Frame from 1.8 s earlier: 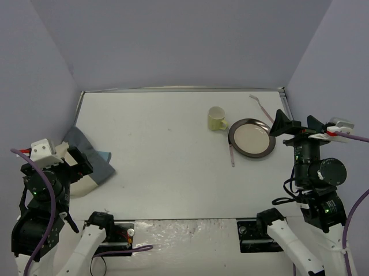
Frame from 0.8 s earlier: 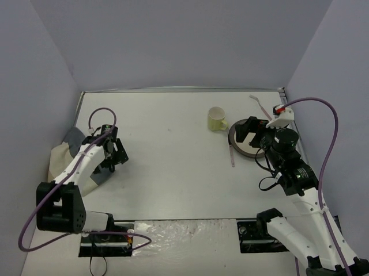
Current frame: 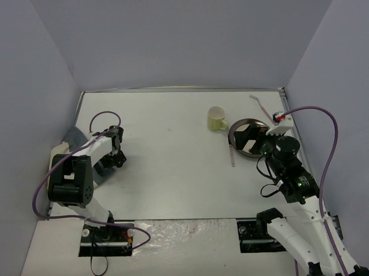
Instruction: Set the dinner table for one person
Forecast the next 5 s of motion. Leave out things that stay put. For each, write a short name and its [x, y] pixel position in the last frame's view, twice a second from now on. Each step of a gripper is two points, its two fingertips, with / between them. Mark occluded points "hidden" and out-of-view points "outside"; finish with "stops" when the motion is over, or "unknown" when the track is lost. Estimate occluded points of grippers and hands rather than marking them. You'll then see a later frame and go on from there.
striped cloth placemat: [78, 164] [91, 159] [109, 155] [135, 150] [154, 143] [149, 154] [143, 162] [143, 163] [144, 159] stops
robot's left gripper: [102, 173]/[116, 166] [109, 172]/[109, 172] [148, 146]/[148, 146] [160, 130]/[160, 130] [145, 111]/[145, 111] [120, 164]/[120, 164] [113, 185]/[113, 185] [111, 188]/[111, 188] [118, 191]/[118, 191] [123, 191]/[123, 191] [123, 191]/[123, 191]
robot's right gripper: [235, 132]/[255, 133] [234, 134]/[255, 134] [231, 135]/[250, 135] [217, 139]/[235, 137] [191, 146]/[206, 140] [186, 152]/[201, 145] [172, 154]/[185, 148] [168, 150]/[172, 148] [179, 129]/[179, 129] [146, 137]/[153, 132] [136, 147]/[143, 142]

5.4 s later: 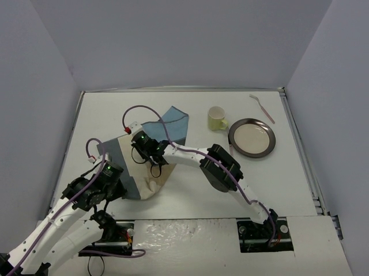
striped cloth placemat: [145, 158] [148, 156] [153, 154] [157, 154] [157, 154] [158, 154] [155, 144] [140, 113] [138, 124] [138, 138] [122, 123]
robot's left gripper: [124, 191]/[124, 191] [125, 186]/[125, 186] [128, 182]/[128, 182] [129, 182]/[129, 182] [128, 182]/[128, 182] [128, 183]/[128, 183] [119, 159]/[119, 159] [75, 86]/[75, 86] [58, 100]/[58, 100] [89, 108]/[89, 108] [55, 90]/[55, 90]
robot's right gripper: [141, 150]/[142, 149] [166, 137]/[166, 137] [206, 174]/[218, 173] [210, 147]/[224, 149] [204, 146]/[217, 146] [208, 142]/[213, 142] [211, 130]/[211, 130] [218, 80]/[218, 80] [222, 80]/[222, 80] [189, 76]/[189, 76] [164, 64]/[164, 64]

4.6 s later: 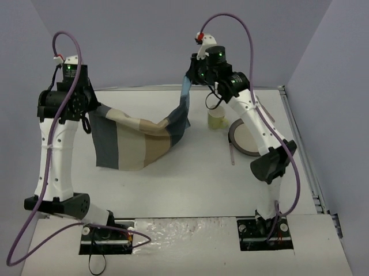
striped cloth placemat: [140, 136] [120, 121] [122, 130] [129, 146] [130, 150] stops
robot's left gripper: [89, 107]/[89, 107] [55, 94]/[55, 94] [112, 174]/[112, 174] [115, 182]/[121, 176] [113, 179]/[123, 170] [121, 163]/[126, 159] [126, 166]/[129, 164] [125, 166]/[131, 163] [131, 136]/[140, 132] [160, 147]/[165, 146] [168, 151]/[173, 151]
robot's right gripper: [186, 75]/[186, 75] [165, 65]/[165, 65] [178, 115]/[178, 115] [181, 109]/[183, 108] [180, 112]/[190, 107] [172, 120]/[179, 117] [179, 125]/[188, 123] [188, 125]/[197, 124] [184, 104]/[198, 102] [216, 127]/[236, 127] [229, 133]/[250, 137]

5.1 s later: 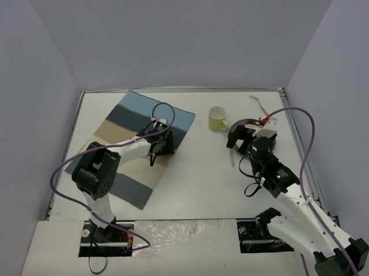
metal-rimmed plate: [252, 138] [252, 138] [252, 138] [252, 138] [252, 138] [252, 138] [251, 137] [253, 136] [258, 123] [235, 103] [184, 108]
robot's left gripper: [169, 152]/[174, 151] [142, 121]/[162, 117] [108, 136]/[129, 132] [112, 142]/[132, 138] [111, 142]/[130, 138] [110, 142]/[130, 138] [110, 142]/[129, 138] [113, 141]/[132, 137] [118, 139]/[137, 135] [117, 138]/[135, 133] [102, 141]/[123, 135]
robot's right gripper: [230, 133]/[251, 138] [245, 131]/[263, 141] [261, 145]/[273, 161] [260, 151]/[268, 165] [259, 146]/[265, 158] [259, 144]/[263, 153] [261, 149]/[261, 151] [264, 149]/[264, 150] [269, 139]/[269, 139] [261, 111]/[261, 112] [196, 107]/[196, 107]

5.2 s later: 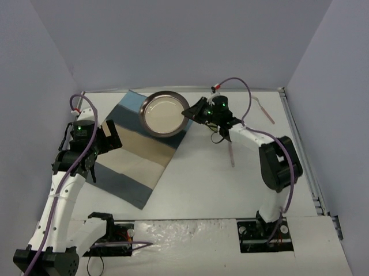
metal-rimmed plate: [164, 114] [147, 129] [140, 133] [139, 136] [138, 137] [138, 139] stops
robot's left gripper: [97, 145]/[119, 139] [91, 153]/[113, 146] [91, 153]/[113, 146] [91, 153]/[113, 146] [91, 153]/[113, 146] [91, 153]/[113, 146] [91, 153]/[113, 146] [95, 152]/[116, 146] stops
robot's right gripper: [182, 112]/[183, 112] [161, 126]/[161, 126] [155, 131]/[155, 131] [154, 134]/[154, 134] [153, 135]/[153, 135] [152, 137]/[154, 139] [155, 128]/[165, 130] [157, 148]/[164, 146] [149, 181]/[150, 180] [152, 188]/[153, 187] [158, 193]/[158, 193]

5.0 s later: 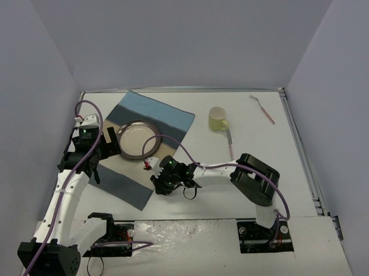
yellow-green mug: [218, 118] [218, 118] [218, 118] [218, 118] [218, 118] [218, 118] [218, 118] [217, 119] [202, 135] [188, 153] [187, 157]
robot's left gripper: [95, 153]/[116, 147] [94, 152]/[115, 146] [91, 153]/[113, 147] [92, 154]/[113, 147] [97, 153]/[118, 148] [114, 137]/[134, 134] [115, 138]/[136, 136] [114, 138]/[135, 136] [116, 138]/[136, 137] [132, 138]/[153, 139] [151, 139]/[171, 142]
robot's right gripper: [156, 193]/[156, 192] [144, 183]/[145, 180] [142, 187]/[143, 184] [153, 193]/[154, 190] [176, 155]/[183, 147] [218, 129]/[232, 128] [219, 124]/[230, 122] [220, 125]/[222, 124] [205, 143]/[206, 142] [192, 162]/[194, 161] [190, 166]/[197, 158]

